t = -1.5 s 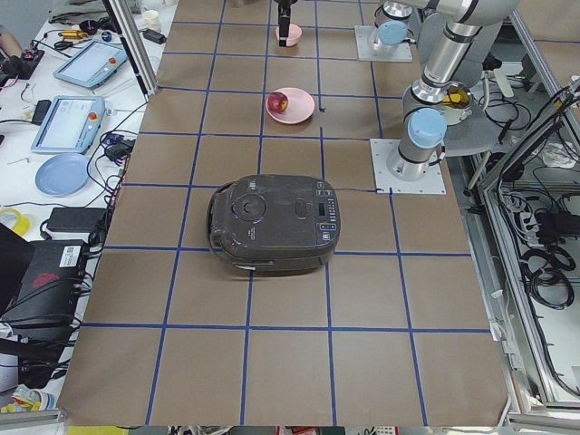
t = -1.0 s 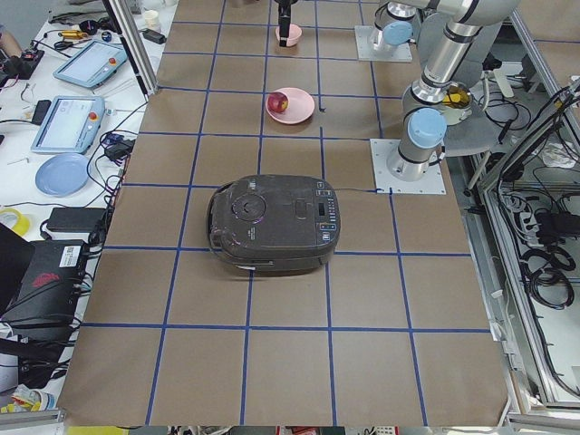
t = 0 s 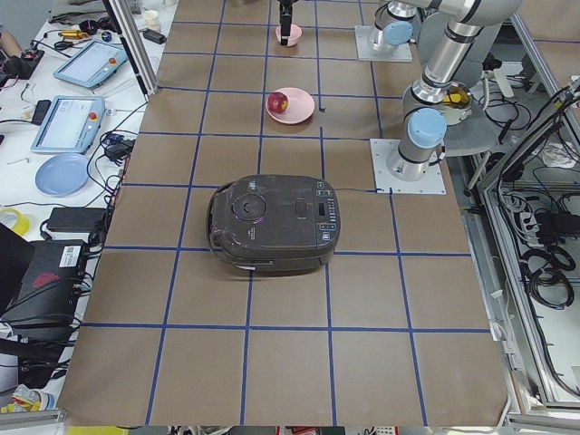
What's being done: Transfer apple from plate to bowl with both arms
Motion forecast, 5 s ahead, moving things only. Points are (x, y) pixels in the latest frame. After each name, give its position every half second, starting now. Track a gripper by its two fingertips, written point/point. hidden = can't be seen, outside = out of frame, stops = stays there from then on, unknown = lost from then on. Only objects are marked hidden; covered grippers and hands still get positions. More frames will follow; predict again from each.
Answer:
robot's left gripper: (284, 48)/(283, 30) (286, 49)/(285, 32) (285, 49)/(284, 32) (285, 49)/(284, 31) (285, 49)/(284, 31) (285, 49)/(284, 31) (286, 48)/(284, 31) (286, 48)/(284, 31) (285, 48)/(284, 31) (278, 64)/(277, 47) (273, 89)/(275, 74)
robot's right gripper: outside outside outside outside outside outside outside outside outside outside (280, 23)/(282, 14)

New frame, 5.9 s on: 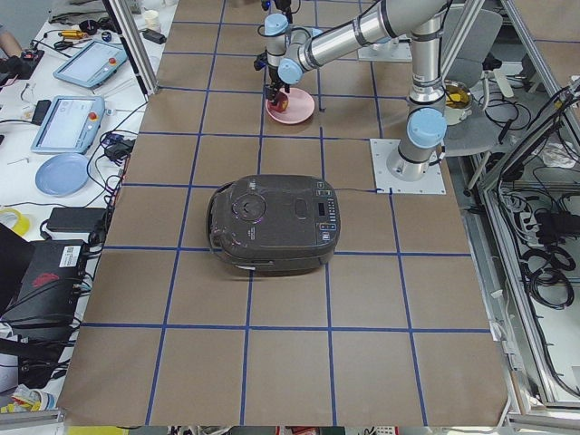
red apple: (278, 101) (278, 101) (274, 93) (270, 85) (271, 77) (277, 68) (283, 59) (284, 58) (284, 61) stops
small pink bowl: hidden (287, 30) hidden hidden (284, 67) stops
robot's left gripper: (273, 108)/(285, 96) (272, 110)/(284, 99) (269, 104)/(279, 94) (268, 96)/(272, 83) (272, 91)/(272, 78) (278, 76)/(275, 62) (287, 64)/(283, 51) (287, 70)/(282, 57) (287, 73)/(283, 60) (287, 72)/(283, 58) (286, 56)/(283, 41)
robot's right gripper: (291, 38)/(292, 35) (290, 32)/(290, 32) (285, 40)/(285, 40) (286, 62)/(286, 61) (286, 66)/(287, 64) (273, 47)/(277, 38) (275, 20)/(278, 10) (279, 16)/(282, 7) (276, 10)/(279, 0) (272, 1)/outside outside

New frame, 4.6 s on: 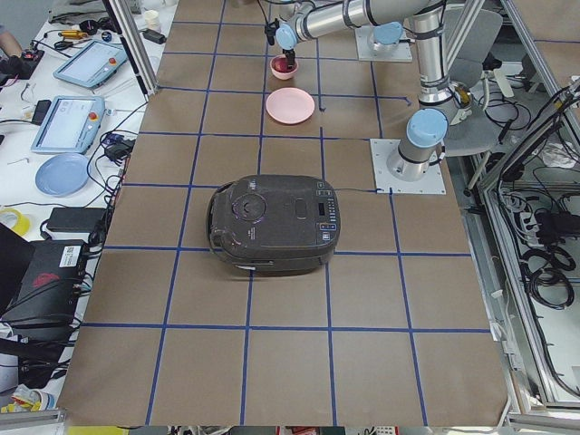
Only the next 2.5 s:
robot's left gripper: (287, 71)/(283, 57) (287, 52)/(284, 37) (301, 26)/(301, 10) (288, 33)/(289, 15) (278, 47)/(278, 30) (280, 49)/(280, 32)

